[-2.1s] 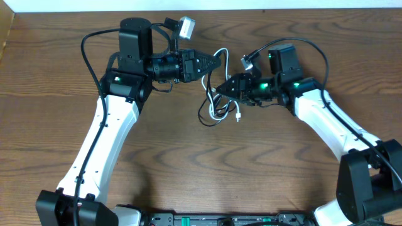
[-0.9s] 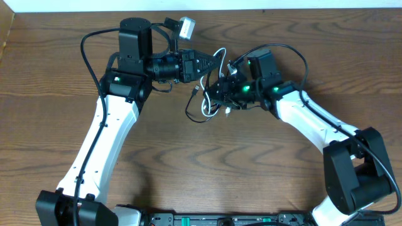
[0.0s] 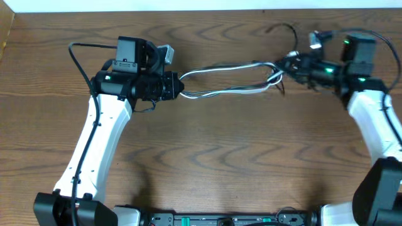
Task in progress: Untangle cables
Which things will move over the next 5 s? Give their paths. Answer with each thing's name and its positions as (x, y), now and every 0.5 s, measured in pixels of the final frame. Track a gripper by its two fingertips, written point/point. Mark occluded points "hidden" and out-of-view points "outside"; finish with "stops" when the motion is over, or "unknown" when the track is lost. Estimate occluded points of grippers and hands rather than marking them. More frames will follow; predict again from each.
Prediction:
white cable: (236, 80) (191, 109) (205, 91) (205, 92) (227, 80) (225, 87) (216, 101) (236, 114) (240, 114) (240, 114) (243, 103)
black cable: (245, 72) (207, 100) (217, 88) (216, 87) (232, 83) (230, 88) (222, 96) (224, 100) (239, 99) stops
black USB cable: (242, 79) (196, 99) (207, 94) (210, 99) (233, 88) (231, 97) (222, 111) (248, 129) stops
robot's left gripper: (180, 86)/(181, 86) (165, 85)/(166, 85) (203, 64)/(204, 64) (210, 60)/(211, 60) (216, 63)/(216, 64) (181, 48)/(181, 48) (181, 59)/(181, 60) (217, 83)/(231, 90) (223, 90)/(238, 98) (244, 110)/(256, 117) (245, 113)/(246, 114)
robot's right gripper: (278, 64)/(278, 65) (328, 97)/(328, 97) (272, 80)/(287, 72) (220, 82)/(241, 70) (248, 83)/(274, 91) (293, 95)/(320, 107) (305, 99)/(334, 110) (297, 90)/(323, 98) stops

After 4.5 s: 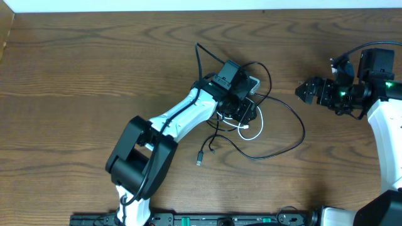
white cable: (240, 114) (243, 103) (246, 92) (226, 89) (226, 64) (224, 69) (242, 95) (294, 55) (388, 72) (379, 71) (374, 71)
black cable: (239, 99) (238, 99) (237, 99) (240, 103) (248, 104) stops
robot's left gripper: (244, 110)/(256, 117) (245, 113)/(246, 114) (254, 73)/(255, 74) (224, 38)/(226, 40) (227, 23)/(229, 24) (227, 23)/(229, 23) (216, 42)/(232, 48) (200, 55)/(235, 62) (202, 57)/(237, 64) (205, 61)/(239, 68) (207, 61)/(241, 68)
robot's right gripper: (297, 91)/(323, 99) (297, 92)/(323, 100) (296, 92)/(323, 99) (292, 87)/(316, 91) (264, 91)/(278, 74) (227, 86)/(232, 59) (241, 61)/(241, 61) (309, 23)/(309, 23) outside outside (386, 75)/outside

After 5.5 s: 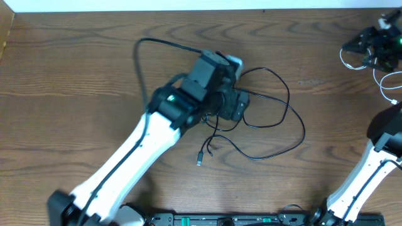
black cable: (249, 104) (249, 104) (251, 102) (251, 84) (236, 57) (210, 51) (200, 58) (199, 61) (199, 56) (197, 56) (244, 50)
robot's left gripper: (222, 92)/(249, 105) (223, 124)/(237, 137) (226, 129)/(227, 129) (240, 45)/(241, 46) (213, 0)/(215, 2) outside outside outside outside outside (156, 24)/(192, 26)
robot's right gripper: (343, 47)/(361, 61) (335, 49)/(353, 61) (329, 49)/(347, 59) (326, 36)/(349, 39) (304, 40)/(329, 32) (273, 55)/(292, 43) (237, 82)/(240, 63) (205, 89)/(194, 60) (193, 94)/(179, 68) (192, 62)/(192, 62) (264, 18)/(264, 18)

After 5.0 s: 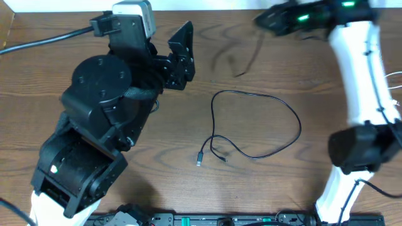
black cable: (244, 50) (376, 28) (388, 89) (389, 96) stops
black USB cable: (247, 128) (247, 128) (247, 128) (247, 128) (247, 128) (248, 127) (248, 126) (249, 121) (219, 97) (209, 100) (207, 100)
robot's left gripper: (156, 24)/(192, 26) (164, 32)/(200, 35) (179, 47)/(211, 51) (192, 62)/(220, 70) (208, 115)/(226, 129) (209, 130)/(223, 143) (205, 135)/(213, 142) (217, 115)/(218, 115) (211, 66)/(212, 67) stops
robot's right gripper: (264, 18)/(264, 18) outside outside outside (366, 41)/(395, 57) (361, 44)/(391, 57) (361, 44)/(391, 57) (344, 41)/(372, 52) (291, 43)/(317, 47) (253, 60)/(273, 74) (240, 84)/(253, 95)

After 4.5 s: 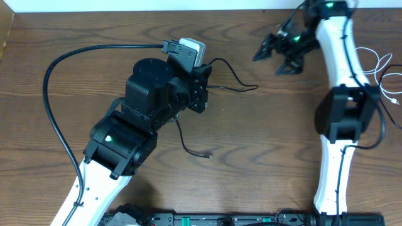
black USB cable: (209, 100) (207, 100) (206, 99) (241, 75) (311, 43) (362, 61) (369, 80) (366, 83) stops
robot's left gripper: (209, 67)/(210, 68) (209, 67)/(210, 68) (210, 68)/(212, 68) (206, 63)/(218, 68) (204, 64)/(219, 70) (204, 64)/(219, 70) (204, 64)/(219, 70) (173, 60)/(194, 65) (168, 72)/(199, 77) stops
robot's right gripper: (253, 60)/(273, 74) (240, 84)/(253, 95) (240, 86)/(241, 87) (244, 71)/(244, 71) outside outside outside (332, 26)/(368, 33) (289, 36)/(329, 35) (319, 42)/(369, 39) (343, 57)/(401, 52)

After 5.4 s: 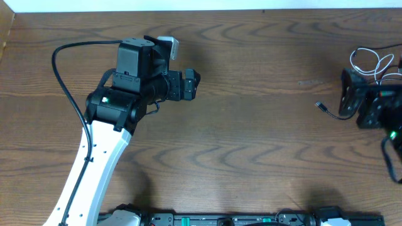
robot's left gripper: (168, 72)/(199, 77) (168, 72)/(199, 77) (168, 72)/(199, 77) (168, 72)/(199, 77) (168, 72)/(199, 77) (160, 78)/(193, 82) (123, 94)/(158, 98) (118, 121)/(151, 123) (118, 127)/(151, 128) stops
robot's right gripper: (344, 70)/(400, 68) (319, 104)/(362, 104) (306, 123)/(343, 123) (302, 124)/(338, 123) (300, 126)/(336, 126) stops

